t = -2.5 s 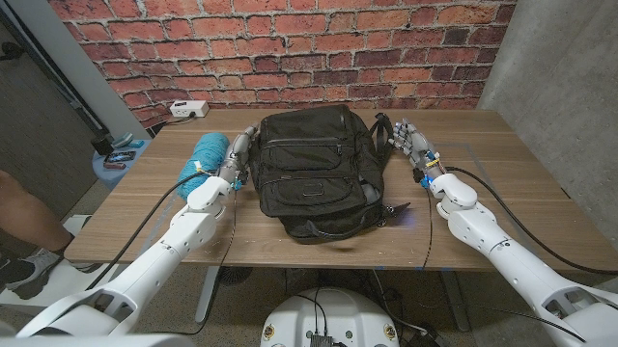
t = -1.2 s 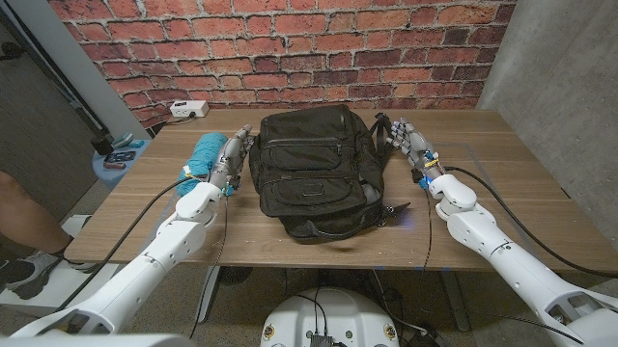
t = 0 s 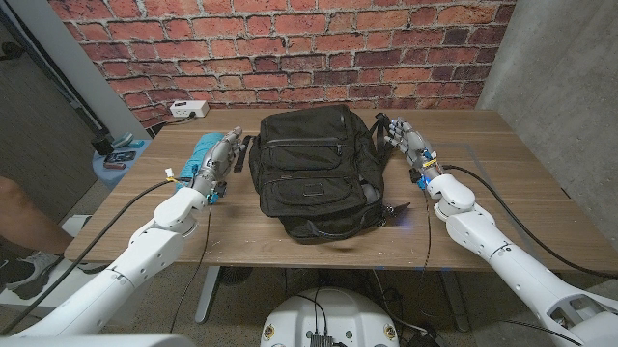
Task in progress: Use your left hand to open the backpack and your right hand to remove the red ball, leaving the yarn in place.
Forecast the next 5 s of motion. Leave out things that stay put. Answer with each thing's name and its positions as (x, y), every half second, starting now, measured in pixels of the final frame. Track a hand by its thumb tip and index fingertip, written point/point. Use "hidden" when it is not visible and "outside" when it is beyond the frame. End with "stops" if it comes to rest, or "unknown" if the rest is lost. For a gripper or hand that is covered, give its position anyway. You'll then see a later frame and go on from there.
left robot hand: (238, 129)/(243, 137) (238, 131)/(242, 138) (238, 134)/(241, 137) (238, 136)/(241, 134) (243, 143)/(242, 134) (248, 148)/(247, 135) (252, 152)/(250, 135) (257, 155)/(254, 135) (262, 161)/(259, 138) (264, 167)/(261, 140) (266, 173)/(262, 142)
right robot hand: (385, 138)/(390, 124) (387, 138)/(392, 124) (389, 138)/(394, 123) (392, 137)/(396, 123) (392, 137)/(398, 123) (394, 136)/(400, 121) (394, 134)/(400, 121) (396, 131)/(401, 118) (398, 131)/(404, 117) (402, 130)/(408, 116) (407, 129)/(412, 116)

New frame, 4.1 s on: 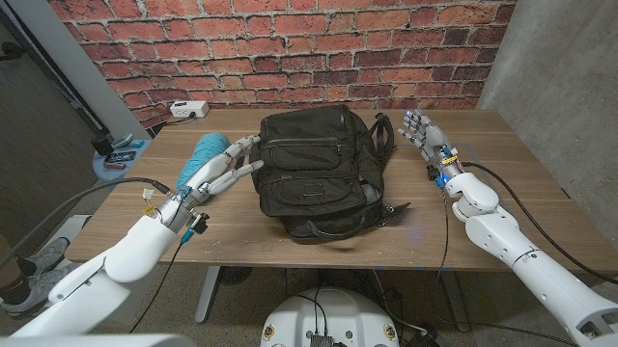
left robot hand: (263, 163)/(260, 139) (264, 168)/(261, 140) (266, 174)/(262, 143) (269, 185)/(267, 150) (272, 199)/(273, 157) (270, 204)/(274, 163) (267, 208)/(276, 168) (266, 211)/(279, 172) (263, 217)/(278, 176) (257, 220)/(275, 179) (251, 216)/(270, 177)
right robot hand: (399, 131)/(405, 117) (403, 130)/(409, 116) (407, 129)/(413, 115) (411, 127)/(418, 114) (414, 126)/(421, 114) (416, 125)/(423, 113) (419, 125)/(426, 112) (423, 123)/(431, 112) (425, 123)/(433, 112) (427, 125)/(435, 115) (430, 126)/(437, 117)

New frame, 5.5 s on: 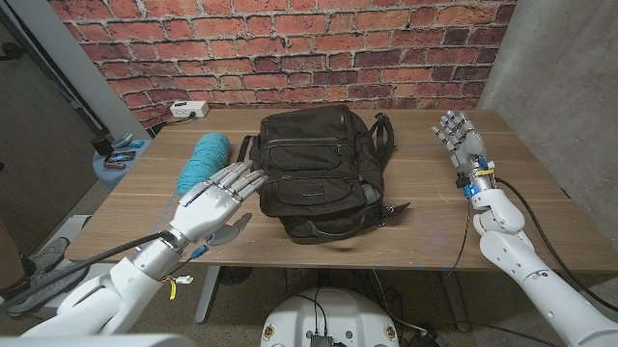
left robot hand: (251, 214)/(268, 177) (258, 215)/(273, 179) (263, 218)/(277, 182) (265, 219)/(276, 189) (269, 217)/(278, 192) (271, 216)/(276, 196) (272, 214)/(272, 200) (270, 208)/(270, 194) (271, 201)/(271, 187) (271, 195)/(271, 181) (271, 187)/(270, 172)

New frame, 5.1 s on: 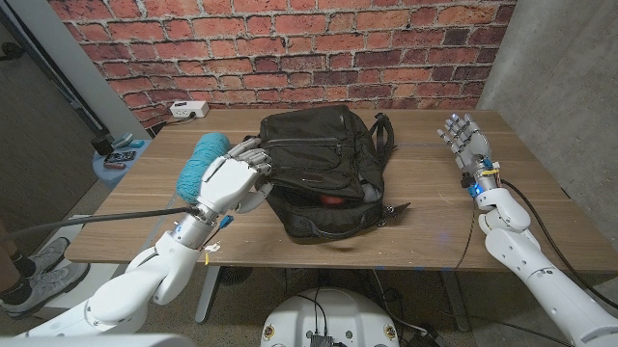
left robot hand: (270, 185)/(269, 171) (270, 173)/(267, 159) (271, 163)/(268, 148) (272, 154)/(268, 140) (271, 146)/(267, 132) (273, 138)/(268, 124) (278, 130)/(272, 119) (283, 124)/(277, 112) (286, 120)/(280, 108) (285, 117)/(279, 107) (281, 115)/(276, 107)
right robot hand: (437, 131)/(445, 121) (436, 134)/(443, 123) (435, 137)/(441, 126) (432, 138)/(439, 127) (430, 139)/(436, 128) (426, 142)/(432, 130) (425, 147)/(430, 135) (426, 152)/(432, 140) (427, 157)/(431, 145) (426, 160)/(430, 148) (426, 163)/(429, 150)

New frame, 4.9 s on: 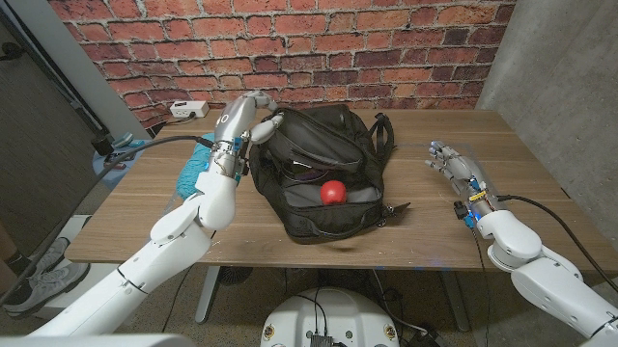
left robot hand: (282, 115)/(276, 107) (278, 115)/(272, 108) (273, 114)/(268, 108) (270, 109)/(264, 105) (268, 104)/(260, 101) (267, 101)/(259, 98) (268, 98)/(259, 96) stops
right robot hand: (426, 162)/(430, 149) (424, 165)/(428, 152) (424, 168)/(426, 155) (423, 170)/(425, 156) (421, 174)/(421, 158) (416, 175)/(413, 161) (410, 172)/(406, 164) (403, 171)/(397, 168) (389, 172)/(389, 166) (373, 173)/(381, 161) (361, 174)/(370, 159)

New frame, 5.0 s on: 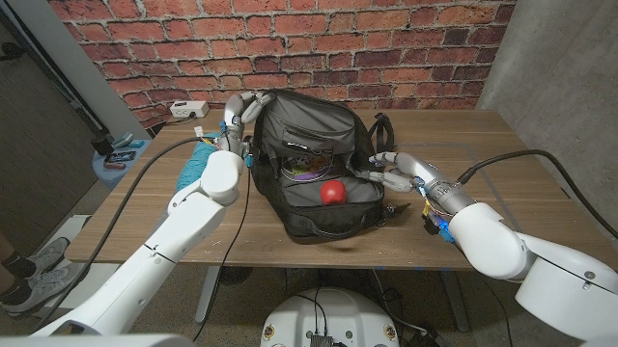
right robot hand: (361, 174)/(370, 159) (352, 177)/(359, 158) (344, 179)/(348, 157) (338, 180)/(340, 157) (332, 182)/(332, 159) (328, 186)/(326, 162) (323, 190)/(322, 164) (320, 193)/(317, 166) (322, 197)/(316, 168) stops

